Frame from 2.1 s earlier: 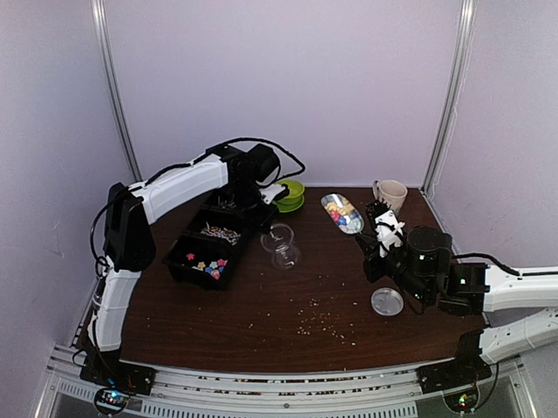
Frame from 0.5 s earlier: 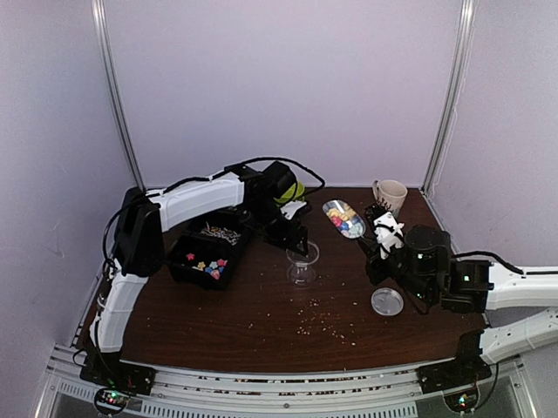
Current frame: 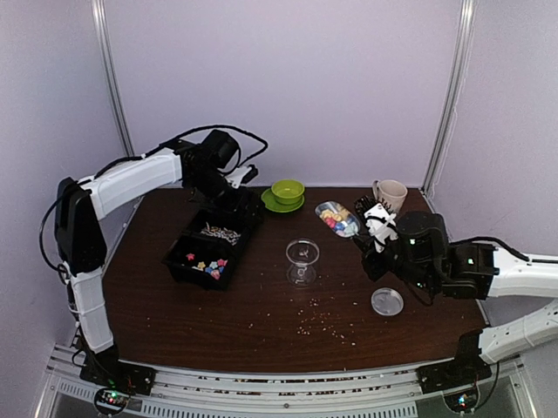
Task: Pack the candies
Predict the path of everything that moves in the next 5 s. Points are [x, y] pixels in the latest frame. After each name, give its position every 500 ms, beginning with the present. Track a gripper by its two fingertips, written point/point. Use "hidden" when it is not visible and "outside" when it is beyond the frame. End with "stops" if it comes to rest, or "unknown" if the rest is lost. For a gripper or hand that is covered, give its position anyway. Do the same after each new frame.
clear plastic jar: [302, 262] [302, 262] [302, 262] [302, 262] [301, 262] [300, 263] [300, 263] [305, 259] [313, 252] [317, 248] [317, 248]
metal scoop: [343, 224] [326, 245] [317, 256] [318, 255] [318, 254] [314, 252] [309, 250] [310, 247] [316, 240] [319, 223] [316, 216]
robot's left gripper: [236, 218]/[263, 223] [185, 226]/[214, 232] [179, 226]/[209, 233] [179, 225]/[209, 231] [178, 224]/[208, 230] [178, 224]/[208, 230] [177, 224]/[208, 230] [177, 224]/[207, 230] [174, 223]/[204, 228] [162, 225]/[192, 230] [165, 243]/[191, 251]
robot's right gripper: [355, 239]/[357, 237] [339, 255]/[341, 253] [332, 263]/[334, 261] [332, 260]/[334, 258] [332, 260]/[334, 258] [332, 257]/[334, 255] [325, 254]/[327, 251] [327, 250]/[329, 247] [332, 240]/[333, 238] [333, 220]/[335, 218] [321, 235]/[322, 233]

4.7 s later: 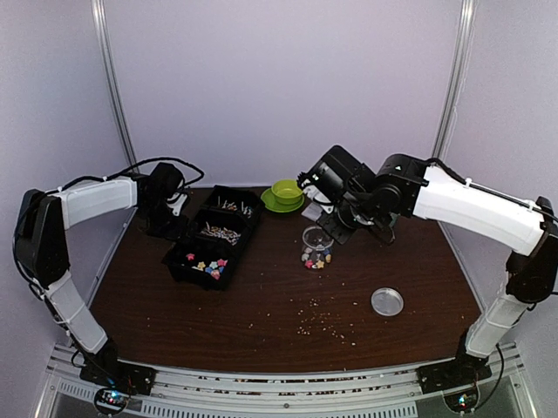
metal scoop: [319, 211] [312, 221] [306, 231] [298, 236] [288, 232] [277, 229] [269, 246] [252, 272] [228, 285] [220, 290] [214, 292]
black three-compartment candy bin: [215, 237] [215, 237] [215, 237] [218, 238] [225, 242] [232, 246] [230, 251] [228, 258] [232, 264] [234, 266] [235, 268]
robot's left gripper: [164, 236]/[193, 243] [167, 251]/[190, 258] [173, 254]/[185, 257] [181, 255]/[183, 256] [191, 258]/[193, 259] [204, 277]/[205, 276] [201, 273]/[203, 272] [194, 278]/[196, 278] [198, 278]/[200, 279] stops
robot's right gripper: [332, 218]/[334, 216] [315, 236]/[317, 234] [314, 244]/[316, 242] [313, 244]/[315, 242] [307, 240]/[308, 238] [295, 238]/[297, 235] [285, 254]/[287, 251] [277, 276]/[278, 274] [263, 289]/[263, 286] [255, 294]/[255, 292] [242, 294]/[243, 292]

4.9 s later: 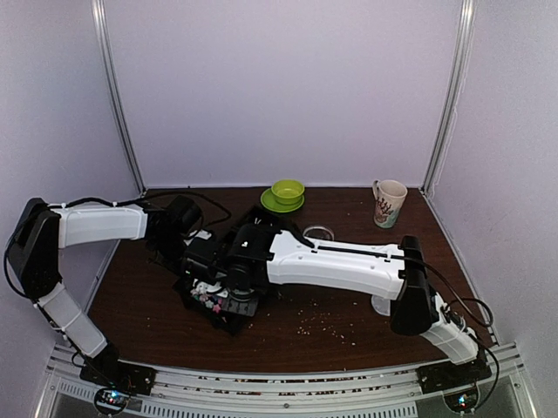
metal scoop: [214, 293] [209, 286] [209, 284] [212, 282] [214, 282] [217, 281] [222, 280] [230, 272] [252, 245] [287, 221] [311, 221]
black three-compartment candy bin: [235, 268] [233, 266] [230, 261] [232, 253] [230, 252] stops
robot's left gripper: [198, 278]/[200, 279] [196, 276]/[198, 277] [189, 273]/[191, 274] [193, 267]/[196, 268] [190, 268]/[192, 269] stops
robot's right gripper: [243, 295]/[244, 292] [229, 290]/[230, 288] [226, 292]/[227, 290] [226, 287]/[228, 285] [228, 290]/[230, 288] [230, 290]/[232, 288] [237, 290]/[239, 289] [244, 284]/[246, 282] [267, 260]/[269, 258] [300, 238]/[303, 236] [342, 229]/[344, 228]

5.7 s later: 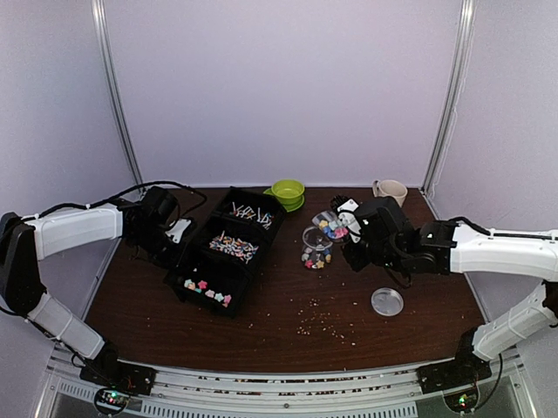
metal scoop: [335, 229] [334, 238] [334, 245] [333, 242] [333, 239] [332, 239] [325, 238] [323, 236] stops
black three-compartment candy bin: [227, 251] [227, 251] [227, 251] [227, 251] [227, 251] [227, 254] [229, 262] [232, 266] [237, 266] stops
robot's left gripper: [188, 268]/[190, 269] [188, 268]/[190, 269] [188, 268]/[190, 269] [188, 269]/[190, 269] [188, 269]/[190, 269] [188, 269]/[190, 269] [189, 276]/[191, 276] [196, 281]/[198, 281] [199, 280]/[201, 281] [200, 277]/[206, 278] [199, 271]/[211, 274]
robot's right gripper: [345, 238]/[347, 237] [345, 244]/[347, 242] [350, 251]/[352, 249] [349, 247]/[351, 245] [352, 246]/[354, 244] [351, 244]/[353, 243] [344, 241]/[345, 239] [336, 240]/[337, 238] stops

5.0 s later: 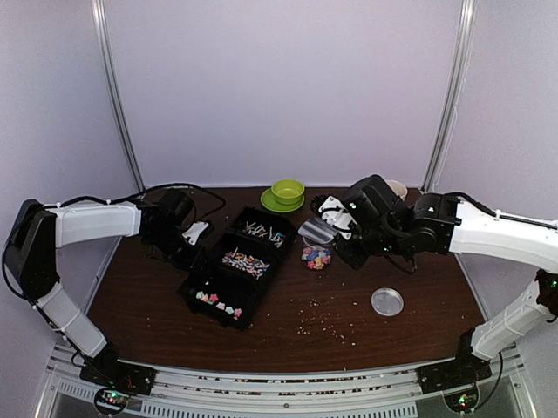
metal scoop: [323, 233] [323, 233] [321, 234] [320, 236] [320, 237] [320, 238] [319, 238] [317, 236] [315, 231] [316, 224] [316, 224]
robot's left gripper: [199, 270]/[212, 273] [197, 259]/[213, 264] [200, 238]/[217, 242] [203, 246]/[217, 250] [205, 253]/[217, 257] [207, 253]/[218, 257] [212, 256]/[216, 258] [214, 258]/[217, 259] [223, 265]/[225, 266] [224, 271]/[226, 271] [231, 263]/[233, 262]

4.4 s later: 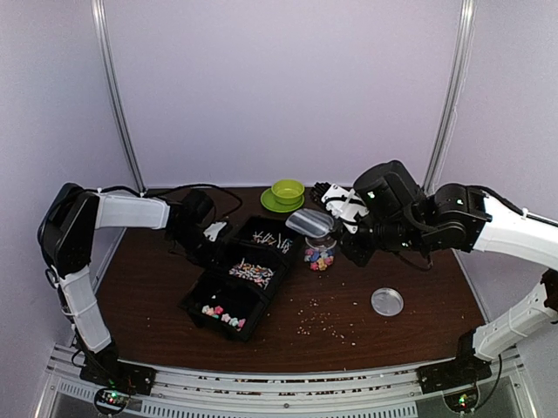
metal scoop: [316, 225] [316, 224] [308, 230] [287, 247] [259, 268] [237, 282] hidden hidden hidden hidden [228, 288]
black three-compartment candy bin: [244, 278] [244, 266] [243, 263] [234, 280] [227, 280] [224, 280] [224, 279] [225, 280] [225, 282] [221, 287] [218, 291]
robot's left gripper: [225, 269]/[227, 269] [227, 267]/[229, 266] [227, 268]/[229, 267] [215, 278]/[217, 277] [205, 269]/[207, 270] [204, 262]/[206, 262] [209, 261]/[211, 262] [213, 263]/[215, 264] [213, 265]/[215, 266] [208, 270]/[211, 271] [205, 270]/[207, 272]
robot's right gripper: [332, 233]/[334, 231] [332, 232]/[334, 230] [327, 234]/[329, 232] [306, 251]/[308, 248] [288, 270]/[289, 267] [280, 284]/[280, 281] [271, 277]/[272, 274] [272, 280]/[273, 277] [263, 281]/[263, 279] [258, 287]/[259, 285] [254, 288]/[254, 286]

